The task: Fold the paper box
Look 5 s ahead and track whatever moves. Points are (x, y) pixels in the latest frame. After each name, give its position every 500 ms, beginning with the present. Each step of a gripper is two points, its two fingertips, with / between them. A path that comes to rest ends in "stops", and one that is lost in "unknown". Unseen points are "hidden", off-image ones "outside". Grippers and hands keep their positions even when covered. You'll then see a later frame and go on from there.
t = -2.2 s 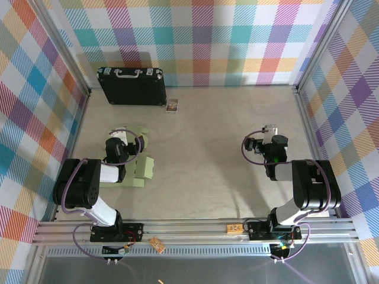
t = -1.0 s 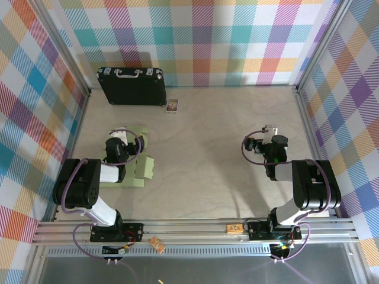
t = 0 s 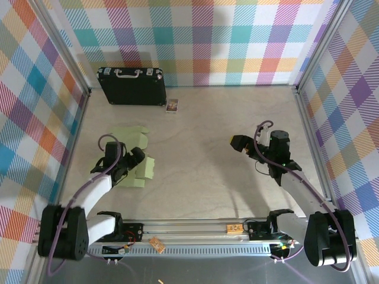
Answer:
light green paper box blank: (124, 158) (160, 159) (175, 164) (176, 164) (179, 162) (182, 164) (184, 165) (186, 167) (187, 169) stops
robot's left gripper: (125, 166)/(140, 154) (162, 169)/(176, 163) (162, 162)/(181, 159) (159, 175)/(170, 175) (164, 175)/(171, 175) (164, 174)/(171, 174) stops
robot's right gripper: (231, 139)/(243, 145) (231, 144)/(243, 151) (224, 151)/(235, 158) (196, 149)/(207, 153) (189, 162)/(201, 164) (191, 168)/(202, 168) (193, 172)/(203, 172) (195, 177)/(205, 176) (195, 182)/(202, 181) (198, 186)/(203, 187) (200, 185)/(200, 185)

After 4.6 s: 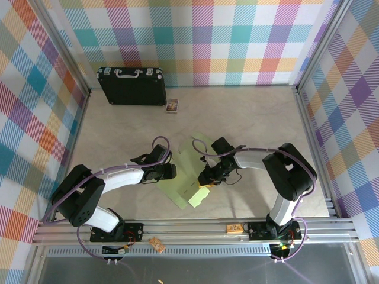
light green paper box blank: (187, 170) (185, 171) (218, 127) (220, 123) (212, 131) (211, 131) (211, 131) (211, 146) (213, 158) (215, 160) (215, 160)
robot's left gripper: (166, 172)/(173, 172) (164, 172)/(171, 172) (141, 157)/(150, 156) (130, 163)/(139, 161) (128, 166)/(137, 163) (138, 168)/(148, 167) (146, 171)/(156, 170) (146, 171)/(157, 170) (148, 171)/(158, 170) (176, 173)/(183, 173) (191, 174)/(195, 174)
robot's right gripper: (198, 186)/(202, 186) (200, 183)/(200, 183) (215, 133)/(215, 133) (219, 154)/(219, 153) (205, 175)/(212, 162) (213, 149)/(230, 141) (230, 128)/(243, 130) (211, 165)/(220, 166) (204, 148)/(215, 148) (229, 171)/(239, 173) (232, 181)/(242, 183)

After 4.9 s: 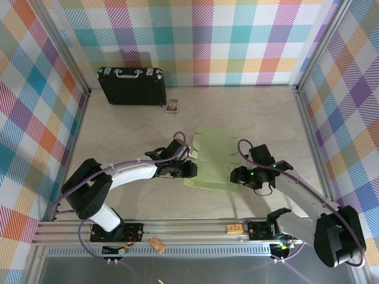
light green paper box blank: (215, 160) (215, 160) (214, 160) (212, 159) (212, 159) (209, 159) stops
robot's left gripper: (191, 172)/(196, 172) (190, 178)/(193, 178) (191, 177)/(194, 177) (191, 177)/(194, 177) (191, 177)/(194, 177) (189, 177)/(194, 178) (179, 173)/(190, 173) (177, 183)/(187, 182) (181, 183)/(191, 182) (178, 180)/(188, 179) (186, 180)/(194, 179)
robot's right gripper: (232, 180)/(242, 183) (230, 186)/(239, 188) (228, 188)/(235, 189) (221, 185)/(229, 185) (215, 185)/(224, 185) (214, 185)/(222, 185) (213, 184)/(221, 185) stops

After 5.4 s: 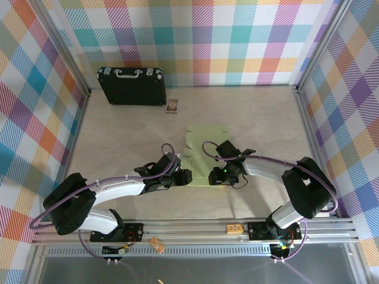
robot's left gripper: (182, 177)/(190, 177) (180, 181)/(189, 180) (187, 177)/(195, 176) (197, 180)/(203, 180) (196, 179)/(202, 179) (196, 179)/(201, 179) (194, 179)/(200, 179) (192, 180)/(197, 179) stops
robot's right gripper: (211, 184)/(219, 184) (211, 184)/(219, 184) (211, 184)/(219, 184) (211, 184)/(219, 184) (211, 183)/(219, 183) (211, 179)/(218, 180) (210, 179)/(216, 181) (215, 149)/(224, 152) (222, 149)/(233, 152) (219, 150)/(228, 152) (215, 148)/(223, 151)

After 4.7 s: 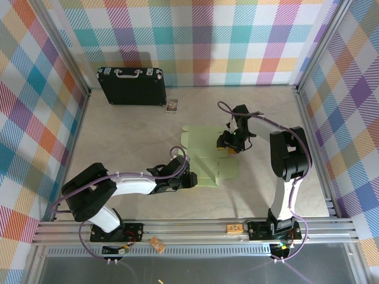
robot's left gripper: (190, 180)/(195, 180) (190, 180)/(195, 180) (190, 180)/(195, 180) (183, 173)/(194, 173) (169, 146)/(180, 143) (176, 147)/(186, 144) (173, 148)/(183, 146) (176, 149)/(184, 147) (185, 147)/(193, 145) (190, 149)/(198, 148) (189, 151)/(196, 149)
robot's right gripper: (218, 149)/(227, 152) (212, 146)/(220, 148) (206, 150)/(214, 152) (206, 152)/(213, 154) stops

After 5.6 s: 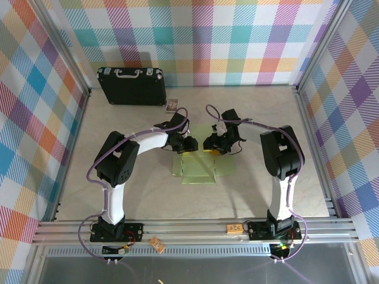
light green paper box blank: (200, 156) (200, 156) (203, 159) (203, 159) (203, 159) (197, 160) (185, 155) (187, 157) stops
robot's left gripper: (188, 151)/(195, 149) (188, 151)/(195, 149) (183, 149)/(193, 147) (172, 157)/(184, 155) (171, 164)/(179, 162) (168, 174)/(174, 173) (154, 174)/(166, 172) (148, 163)/(162, 160) (158, 161)/(169, 158) (174, 159)/(180, 157) (176, 162)/(182, 161)
robot's right gripper: (204, 151)/(210, 153) (204, 151)/(210, 153) (205, 152)/(212, 154) (210, 148)/(219, 150) (215, 183)/(226, 182) (220, 177)/(224, 177) (209, 154)/(210, 154) (212, 151)/(215, 143) (218, 140)/(231, 136) (213, 164)/(221, 166) (212, 163)/(217, 165)

